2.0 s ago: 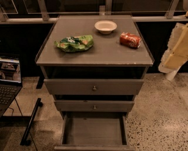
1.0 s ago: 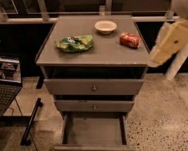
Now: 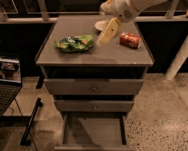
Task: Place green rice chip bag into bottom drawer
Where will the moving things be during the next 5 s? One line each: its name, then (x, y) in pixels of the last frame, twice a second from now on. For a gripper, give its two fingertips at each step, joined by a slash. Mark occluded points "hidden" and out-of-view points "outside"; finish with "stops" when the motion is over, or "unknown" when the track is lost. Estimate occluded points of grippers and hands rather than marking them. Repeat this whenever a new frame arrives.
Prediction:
robot gripper with yellow fingers: (99, 45)/(101, 6) (96, 47)/(99, 11) (93, 49)/(96, 15) (89, 51)/(93, 22) (86, 49)/(89, 23) (86, 49)/(88, 25) (83, 52)/(86, 31) (83, 50)/(85, 32) (82, 48)/(83, 34) (81, 47)/(82, 35) (81, 47)/(83, 36)

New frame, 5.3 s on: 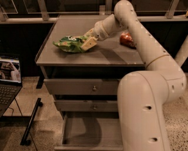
green rice chip bag: (73, 44) (75, 41) (75, 49) (71, 59) (65, 61) (59, 62) (54, 72) (59, 83) (61, 87) (71, 89) (92, 95)
robot gripper with yellow fingers: (82, 48)/(83, 36) (86, 45)/(87, 31) (87, 53)/(87, 38) (84, 63)/(84, 47) (79, 67)/(81, 47) (74, 70)/(78, 48) (67, 81)/(75, 58) (69, 94)/(80, 74) (70, 99)/(82, 79) (78, 102)/(91, 83) (96, 108)/(110, 92)

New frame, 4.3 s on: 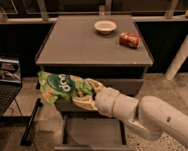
green rice chip bag: (64, 87) (85, 93) (97, 99) (102, 104) (103, 107) (104, 114) (102, 120) (101, 123) (104, 124) (107, 124) (109, 127)
robot gripper with yellow fingers: (73, 99)/(85, 80) (90, 106)/(103, 89) (100, 111)/(113, 97) (105, 115)/(117, 103) (105, 117)/(117, 107) (104, 123)/(115, 115) (103, 127)/(113, 120) (102, 130)/(111, 124) (104, 131)/(113, 125) (108, 131)/(116, 126) (109, 132)/(116, 128)

